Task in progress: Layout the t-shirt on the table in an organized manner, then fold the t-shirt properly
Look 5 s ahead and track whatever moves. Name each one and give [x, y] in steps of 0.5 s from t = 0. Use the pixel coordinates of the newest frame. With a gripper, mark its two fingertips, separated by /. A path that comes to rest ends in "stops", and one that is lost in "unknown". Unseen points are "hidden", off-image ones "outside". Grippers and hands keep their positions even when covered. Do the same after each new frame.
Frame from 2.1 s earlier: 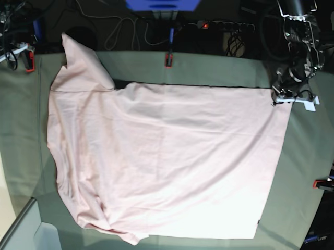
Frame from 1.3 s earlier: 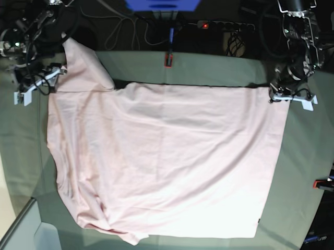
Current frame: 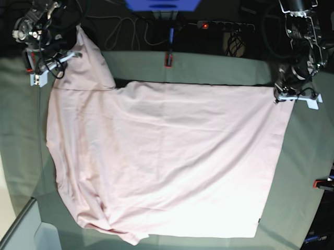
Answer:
pale pink t-shirt: [159, 153] [159, 152] [159, 152] [159, 152] [159, 152] [160, 152] [160, 157] [158, 168] [157, 171] [157, 175] [157, 177]
robot's left gripper: [279, 97]/[279, 97] [279, 96]/[279, 96] [279, 96]/[279, 96] [279, 96]/[279, 96] [279, 96]/[279, 96] [289, 104]/[289, 104] [289, 111]/[289, 112] [293, 138]/[292, 138] [286, 150]/[286, 151] [277, 163]/[277, 163] [280, 171]/[280, 171]
robot's right gripper: [65, 64]/[64, 64] [55, 69]/[54, 69] [69, 65]/[54, 63] [81, 62]/[66, 61] [75, 63]/[74, 63] [59, 78]/[58, 77] [58, 89]/[57, 89] [53, 119]/[52, 119] [53, 141]/[52, 141] [58, 152]/[57, 152] [56, 159]/[55, 159]

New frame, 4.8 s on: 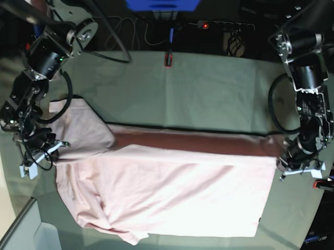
robot's left gripper: [282, 167]/[281, 167] [280, 176]/[279, 176] [286, 170]/[278, 184] [291, 131]/[283, 143] [280, 142]/[279, 143] [281, 142]/[281, 143] [281, 140]/[281, 141] [281, 140]/[281, 140] [281, 139]/[281, 140] [281, 136]/[281, 137] [281, 136]/[280, 136]
robot's right gripper: [56, 155]/[55, 155] [63, 165]/[62, 165] [64, 163]/[50, 162] [49, 141]/[36, 138] [40, 125]/[27, 122] [54, 113]/[41, 110] [60, 123]/[48, 121] [58, 115]/[58, 115] [49, 152]/[49, 152] [72, 185]/[64, 184] [55, 161]/[40, 161]

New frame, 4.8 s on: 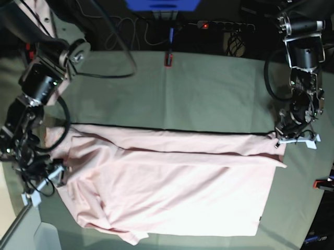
pale pink t-shirt: [160, 180] [160, 180] [160, 180] [160, 180] [160, 180] [160, 180] [160, 180] [160, 180] [161, 182] [159, 176] [158, 160]
robot's left gripper: [281, 136]/[281, 137] [281, 136]/[280, 136] [281, 135]/[281, 135] [281, 135]/[280, 135] [281, 134]/[280, 135] [281, 134]/[280, 135] [281, 135]/[280, 135] [281, 135]/[280, 136] [283, 135]/[283, 136] [307, 159]/[307, 160] [299, 107]/[299, 108]
robot's right gripper: [66, 181]/[51, 179] [48, 144]/[34, 144] [45, 135]/[31, 134] [47, 131]/[33, 130] [47, 130]/[33, 130] [51, 128]/[37, 128] [48, 141]/[33, 141] [68, 131]/[54, 131] [41, 139]/[40, 140] [12, 160]/[11, 160] [23, 91]/[22, 91]

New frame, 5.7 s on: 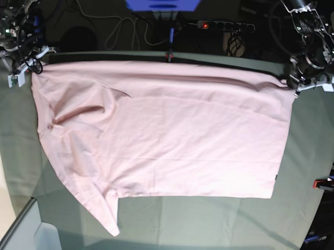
robot's left gripper: [292, 85]/[292, 85] [292, 73]/[288, 83] [322, 78]/[317, 94] [323, 89]/[319, 105] [322, 83]/[317, 99] [319, 77]/[315, 93] [316, 74]/[312, 90] [317, 72]/[313, 88] [317, 75]/[313, 91] [319, 76]/[314, 92] [333, 94]/[328, 110]
robot's right gripper: [36, 67]/[34, 67] [28, 67]/[18, 66] [16, 93]/[2, 91] [16, 98]/[2, 96] [17, 96]/[3, 94] [19, 92]/[5, 90] [19, 93]/[5, 90] [23, 88]/[10, 86] stops

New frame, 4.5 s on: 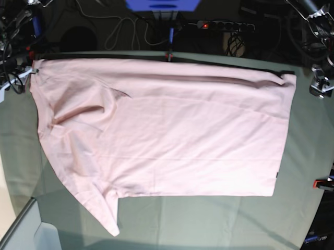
robot's left gripper: [319, 76]/[314, 92] [333, 94]/[328, 110] [333, 101]/[327, 117] outside/[329, 128] [326, 133]/[318, 149] [304, 146]/[291, 159] [295, 163]/[280, 173] [288, 159]/[272, 165] [283, 161]/[266, 166] [280, 157]/[274, 159] [285, 153]/[284, 154]
robot's right gripper: [23, 88]/[9, 86] [23, 89]/[9, 87] [16, 96]/[1, 92] [12, 102]/outside [9, 118]/outside [18, 133]/[4, 130] [32, 146]/[19, 143] [34, 142]/[21, 139] [39, 143]/[25, 140] [39, 143]/[25, 140] [38, 146]/[25, 143]

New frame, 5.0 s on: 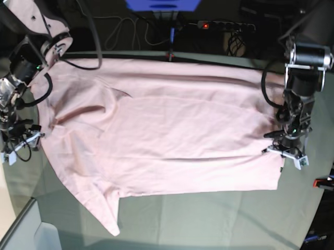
pale pink t-shirt: [159, 130] [159, 130] [160, 129] [159, 130] [158, 130] [157, 124] [157, 122] [156, 120] stops
robot's left gripper: [285, 153]/[284, 154] [286, 157]/[286, 157] [287, 158]/[286, 158] [287, 158]/[286, 158] [286, 167]/[286, 168] [297, 154]/[296, 154] [291, 139]/[291, 139] [305, 127]/[299, 134] [314, 139]/[308, 146] [305, 149]/[287, 164] [296, 151]/[275, 160]
robot's right gripper: [38, 146]/[25, 143] [65, 158]/[51, 158] [54, 161]/[40, 158] [53, 153]/[52, 152] [43, 157]/[42, 157] [37, 137]/[36, 137] [37, 119]/[36, 119] [37, 115]/[26, 114] [25, 136]/[14, 134] [36, 143]/[24, 142] [34, 141]/[23, 140]

